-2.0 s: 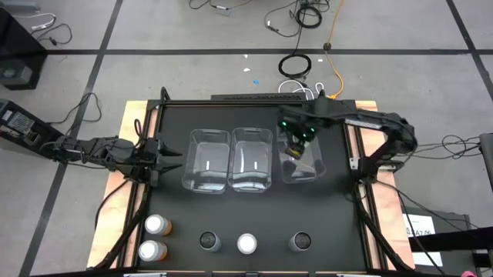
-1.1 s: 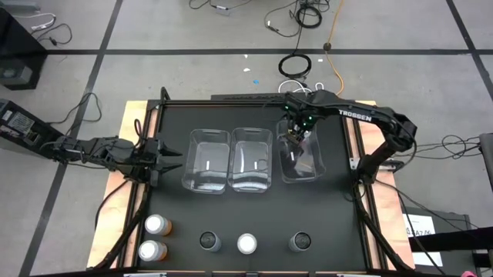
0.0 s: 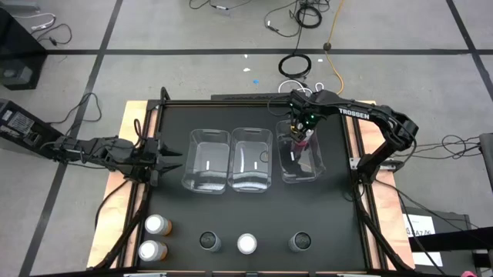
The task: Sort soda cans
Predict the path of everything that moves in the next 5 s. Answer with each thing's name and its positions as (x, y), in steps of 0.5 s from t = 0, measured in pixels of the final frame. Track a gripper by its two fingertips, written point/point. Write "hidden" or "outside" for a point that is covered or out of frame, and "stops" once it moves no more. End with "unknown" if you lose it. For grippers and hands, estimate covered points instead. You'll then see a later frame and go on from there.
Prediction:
right gripper: (298, 142)/(301, 129) (299, 142)/(302, 129) (299, 142)/(302, 129) (299, 142)/(302, 129) (299, 143)/(302, 128) (298, 143)/(303, 126) (301, 139)/(305, 123) (314, 132)/(314, 116) (324, 145)/(320, 130) (328, 164)/(324, 146) (325, 180)/(326, 160)

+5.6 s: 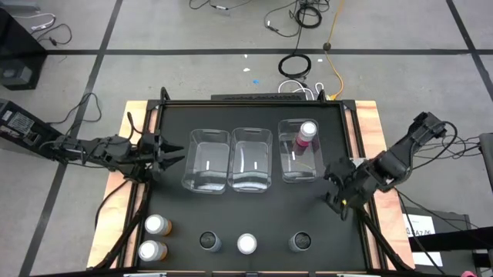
left gripper: (185, 157)/(184, 148) (196, 166)/(195, 155) (207, 176)/(207, 163) (196, 230)/(205, 225) (200, 242)/(210, 238) (204, 244)/(214, 241) (203, 240)/(214, 236) (192, 233)/(203, 228) (168, 232)/(181, 226) (151, 227)/(164, 221) (149, 230)/(164, 224)

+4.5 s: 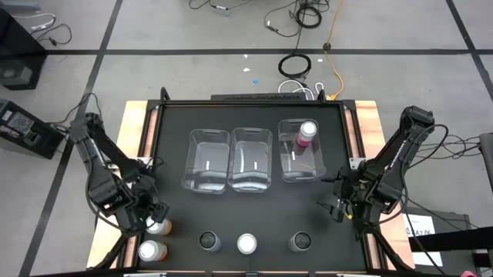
left gripper: (149, 227)/(163, 221) (149, 231)/(164, 224) (148, 234)/(164, 227) (147, 237)/(164, 231) (146, 240)/(165, 233) (146, 242)/(167, 233) (147, 240)/(168, 230) (149, 238)/(169, 227) (151, 236)/(169, 227) (152, 235)/(169, 227) (149, 232)/(166, 224)

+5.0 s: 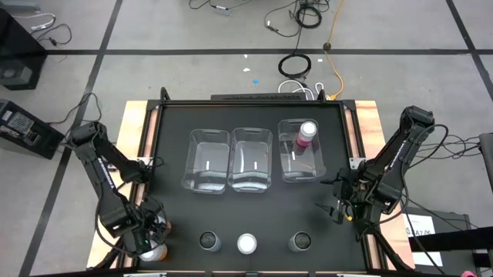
orange bottle with white cap: (158, 225) (160, 209) (175, 180) (196, 157) (215, 148) (220, 149) stops
left gripper: (149, 232)/(166, 224) (153, 217)/(168, 206) (170, 189)/(181, 174) (193, 166)/(201, 152) (213, 157)/(217, 142) (219, 158)/(223, 143) (220, 157)/(224, 143) stops

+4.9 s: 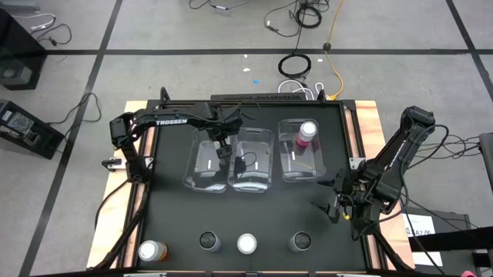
left gripper: (222, 158)/(226, 140) (215, 155)/(219, 137) (196, 149)/(201, 132) (181, 150)/(188, 134) (173, 164)/(180, 148) (167, 196)/(176, 181) (158, 234)/(176, 224) (142, 252)/(163, 242) (130, 256)/(153, 248) stops
right gripper: (310, 202)/(317, 182) (310, 202)/(317, 182) (310, 202)/(317, 182) (310, 202)/(317, 182) (310, 202)/(317, 182) (310, 203)/(317, 182) (310, 203)/(317, 183) (310, 205)/(316, 185) (308, 209)/(314, 189) (308, 213)/(312, 193) (307, 216)/(310, 196)

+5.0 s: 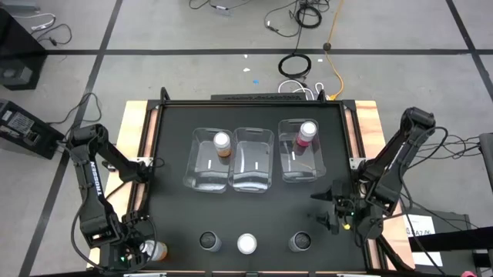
left gripper: (132, 256)/(156, 248) (132, 256)/(156, 248) (132, 256)/(156, 248) (132, 256)/(156, 248) (133, 258)/(156, 249) (135, 259)/(158, 249) (137, 259)/(160, 249) (140, 259)/(163, 248) (143, 259)/(164, 248) stops

